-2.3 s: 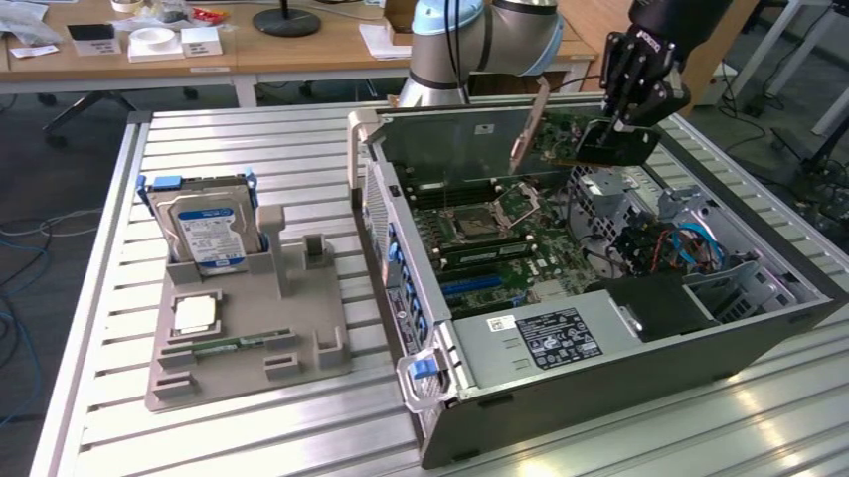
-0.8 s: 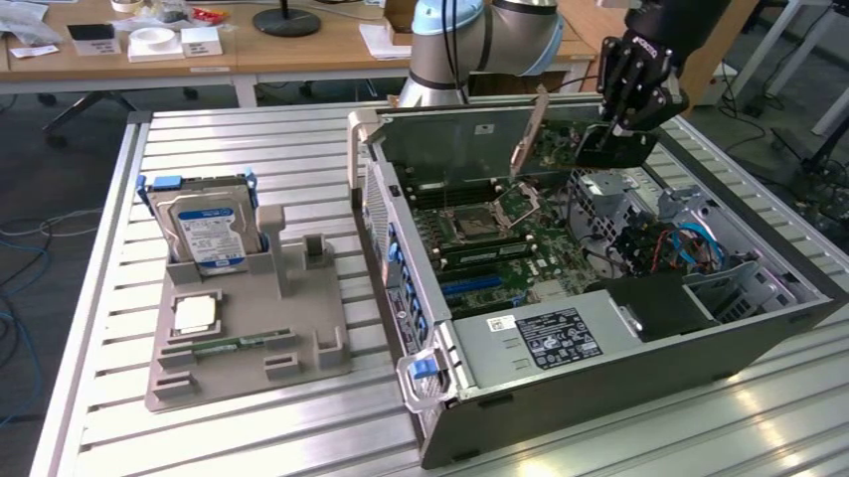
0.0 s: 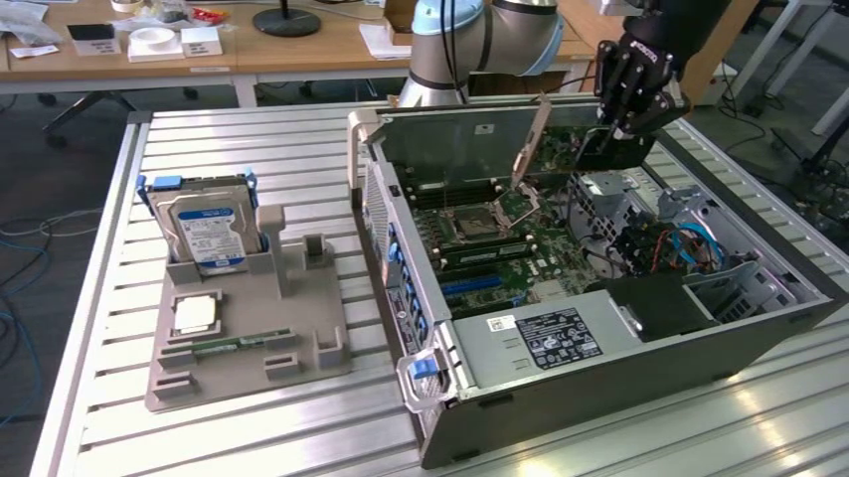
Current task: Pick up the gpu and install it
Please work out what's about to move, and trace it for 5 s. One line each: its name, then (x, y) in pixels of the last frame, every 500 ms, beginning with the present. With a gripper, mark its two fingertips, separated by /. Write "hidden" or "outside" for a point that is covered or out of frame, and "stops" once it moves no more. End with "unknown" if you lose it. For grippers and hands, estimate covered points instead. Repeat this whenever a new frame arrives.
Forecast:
graphics card with metal bracket: (582, 147) (581, 149) (579, 150) (575, 152) (569, 154) (564, 156) (559, 158) (553, 160) (550, 162) (547, 165) (545, 167)
robot gripper: (617, 139)/(613, 133) (615, 141)/(611, 134) (614, 142)/(610, 136) (608, 144)/(604, 137) (601, 145)/(597, 138) (596, 145)/(592, 139) (591, 147)/(587, 140) (585, 149)/(581, 143) (582, 152)/(578, 145) (579, 154)/(575, 148) (577, 157)/(573, 150)

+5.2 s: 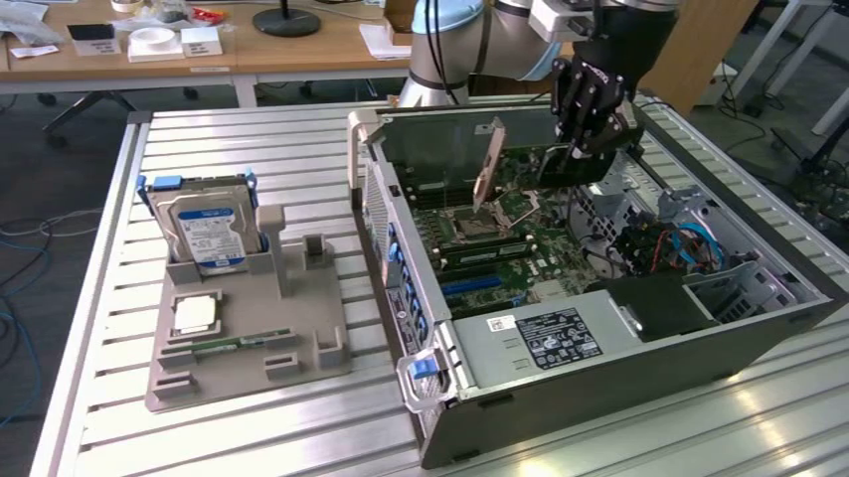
graphics card with metal bracket: (544, 168) (543, 172) (541, 175) (539, 178) (538, 181) (536, 184) (534, 187) (531, 190) (530, 193) (528, 196) (526, 199)
robot gripper: (576, 158)/(572, 151) (574, 161)/(570, 154) (572, 165)/(568, 158) (570, 168)/(566, 161) (568, 170)/(564, 164) (566, 174)/(562, 167) (564, 177)/(560, 170) (562, 180)/(558, 174) (560, 184)/(556, 177) (558, 187)/(554, 180) (557, 190)/(553, 184)

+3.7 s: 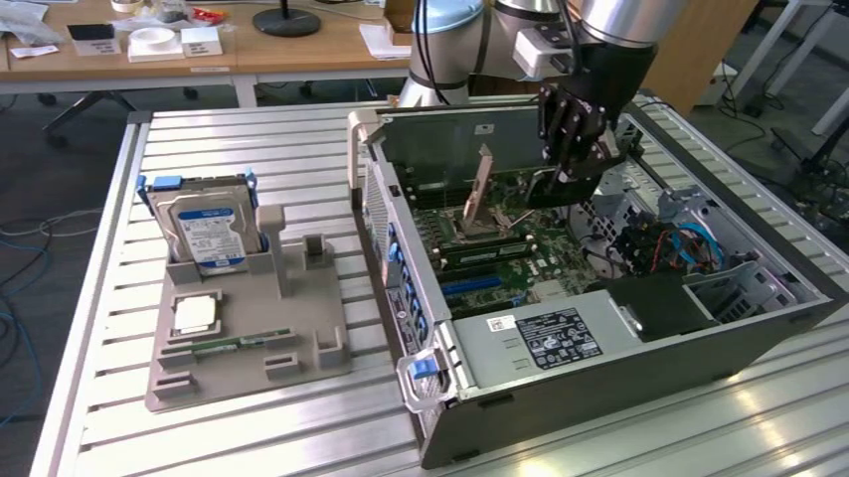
graphics card with metal bracket: (531, 191) (529, 194) (527, 197) (526, 201) (523, 205) (521, 209) (517, 212) (514, 215) (511, 219) (508, 223) (506, 227)
robot gripper: (561, 182)/(557, 175) (559, 185)/(555, 178) (558, 188)/(554, 182) (556, 191)/(552, 185) (553, 196)/(549, 189) (550, 199)/(546, 193) (547, 203)/(543, 196) (543, 206)/(539, 199) (541, 210)/(537, 203) (539, 214)/(535, 207) (535, 218)/(531, 211)

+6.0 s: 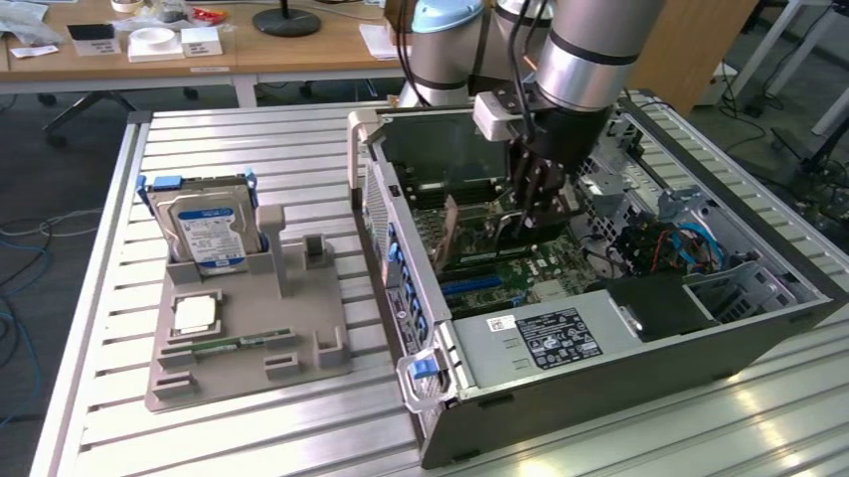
graphics card with metal bracket: (499, 237) (496, 241) (495, 244) (494, 246) (493, 247) (492, 248) (491, 250) (490, 251) (488, 253) stops
robot gripper: (528, 227)/(524, 220) (524, 231)/(520, 224) (521, 234)/(517, 227) (519, 235)/(515, 228) (518, 237)/(514, 230) (517, 238)/(513, 232) (517, 240)/(513, 233) (515, 242)/(511, 235) (512, 244)/(509, 237) (509, 246)/(506, 239) (506, 248)/(504, 242)

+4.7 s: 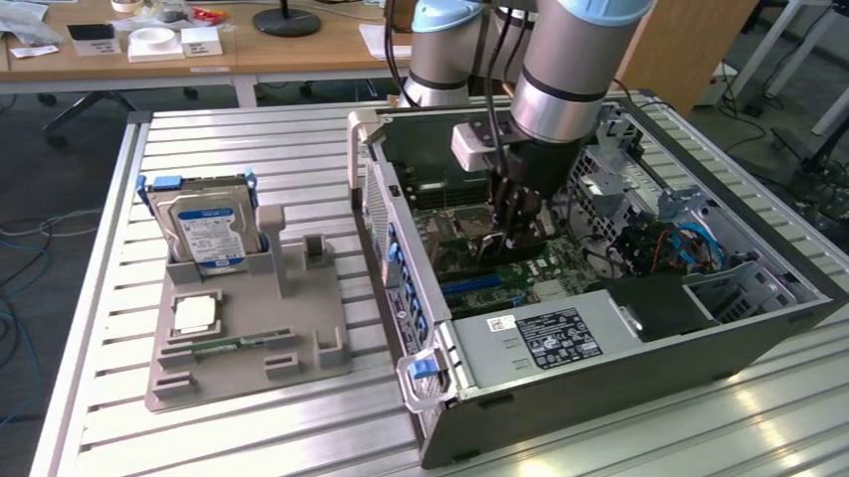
robot gripper: (508, 246)/(505, 240) (505, 249)/(503, 243) (503, 252)/(500, 245) (501, 253)/(499, 247) (500, 254)/(498, 247) (499, 254)/(497, 248) stops

